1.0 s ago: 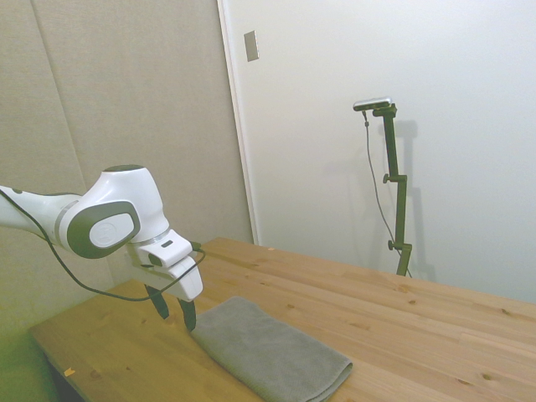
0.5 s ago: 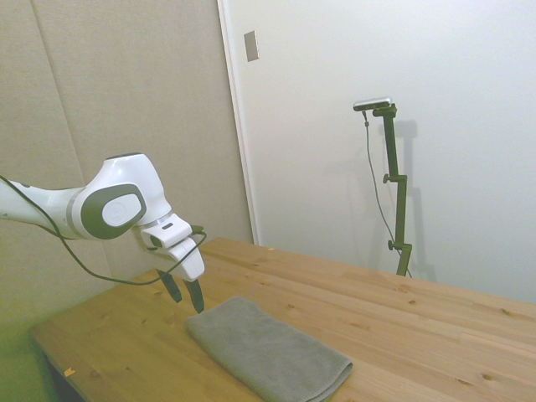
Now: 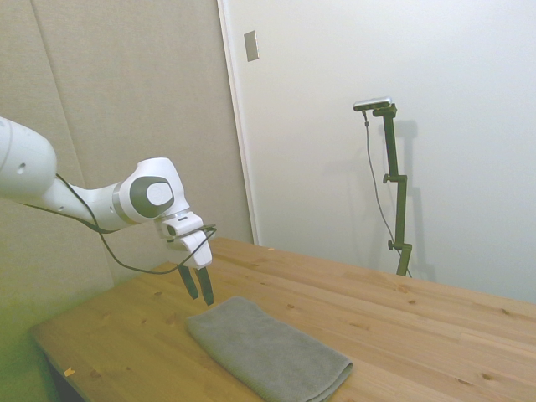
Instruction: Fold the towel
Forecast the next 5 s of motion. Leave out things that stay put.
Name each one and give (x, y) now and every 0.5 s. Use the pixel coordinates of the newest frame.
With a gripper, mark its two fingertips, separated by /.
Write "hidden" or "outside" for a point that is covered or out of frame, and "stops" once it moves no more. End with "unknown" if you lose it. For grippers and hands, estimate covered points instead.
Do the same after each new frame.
gray towel: (270, 351) (270, 351) (270, 351) (270, 351) (270, 350) (270, 349) (270, 347) (270, 346) (268, 338) (270, 334) (273, 337)
gripper: (211, 302)/(198, 296) (219, 303)/(207, 301) (218, 303)/(208, 303) (223, 308)/(213, 310) (230, 318)/(221, 319) (232, 315)/(222, 315) (228, 313)/(224, 312) (227, 310)/(226, 310) (230, 289)/(230, 289) (238, 281)/(238, 281) (247, 292)/(247, 292)

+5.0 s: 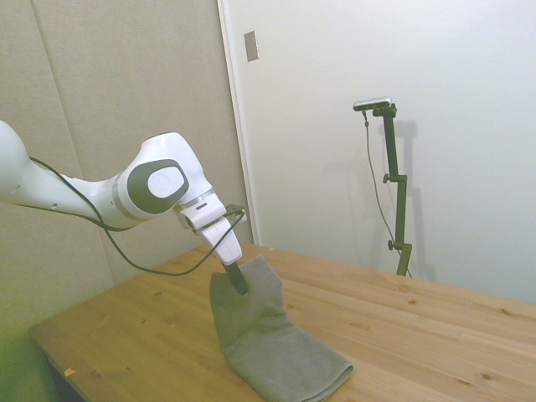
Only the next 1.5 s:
gray towel: (273, 337) (280, 344) (286, 353) (289, 363)
gripper: (247, 292)/(247, 292) (266, 312)/(266, 312) (281, 325)/(281, 325) (284, 333)/(280, 329)

